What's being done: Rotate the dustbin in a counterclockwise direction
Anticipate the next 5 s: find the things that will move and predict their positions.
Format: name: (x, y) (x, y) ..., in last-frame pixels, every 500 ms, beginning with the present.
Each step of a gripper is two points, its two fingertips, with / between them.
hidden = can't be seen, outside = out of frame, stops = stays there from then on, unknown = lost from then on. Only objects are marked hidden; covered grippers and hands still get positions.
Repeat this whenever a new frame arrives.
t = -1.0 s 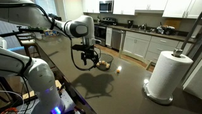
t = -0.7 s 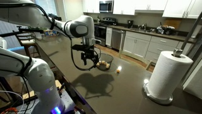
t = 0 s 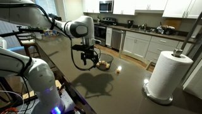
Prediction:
black wire mesh dustbin: (104, 62) (104, 62) (104, 62) (104, 62) (104, 62) (104, 62) (104, 62) (104, 62) (103, 62) (102, 62) (96, 62)
gripper: (95, 68)/(86, 65) (92, 65)/(84, 63) (92, 59)/(84, 55) (96, 55)/(90, 51) (101, 56)/(95, 53) (103, 58)/(97, 54) (105, 60)/(100, 55) (105, 65)/(101, 59) (105, 67)/(102, 63) (104, 67)/(103, 65) (103, 65)/(103, 65)

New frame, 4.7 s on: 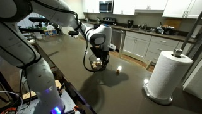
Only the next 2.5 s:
black wire mesh dustbin: (98, 63) (95, 62) (88, 63) (82, 64) (77, 65) (73, 65)
gripper: (103, 66)/(103, 66) (102, 65)/(101, 64) (95, 63)/(95, 63) (89, 64)/(89, 63) (87, 63)/(86, 63) (82, 62)/(82, 62)

